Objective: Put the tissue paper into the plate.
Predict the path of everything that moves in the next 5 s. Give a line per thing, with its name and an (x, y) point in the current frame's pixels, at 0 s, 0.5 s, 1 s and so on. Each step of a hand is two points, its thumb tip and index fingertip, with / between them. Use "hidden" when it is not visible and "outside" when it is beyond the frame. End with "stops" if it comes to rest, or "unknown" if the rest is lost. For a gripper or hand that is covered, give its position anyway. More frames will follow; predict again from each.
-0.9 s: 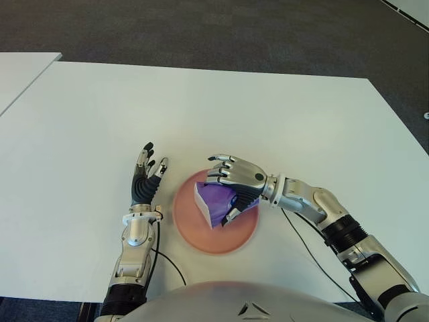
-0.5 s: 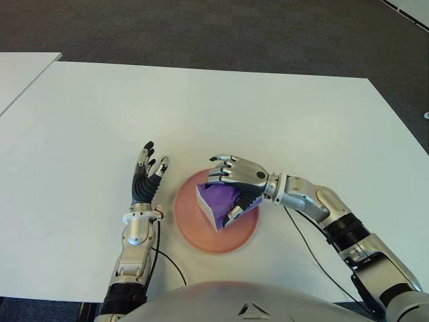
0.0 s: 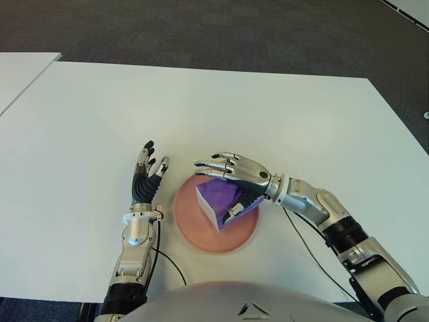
right robot hand: (223, 222)/(195, 172) (217, 223)/(191, 172) (212, 220)/(188, 168) (217, 203)/(194, 151) (238, 171)/(219, 122) (276, 134)/(268, 90) (304, 130)/(307, 87) (303, 132)/(309, 93) (303, 132)/(310, 97) (301, 133)/(308, 98) (291, 137)/(301, 104)

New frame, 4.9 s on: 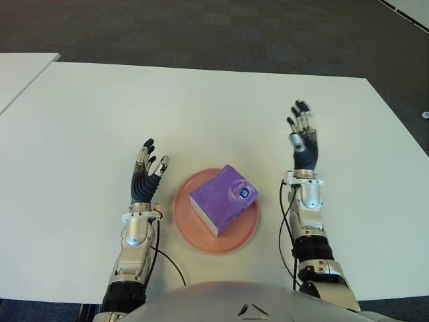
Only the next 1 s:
right robot hand: (294, 135)/(303, 102) (282, 141)/(292, 114) (271, 146)/(281, 125)

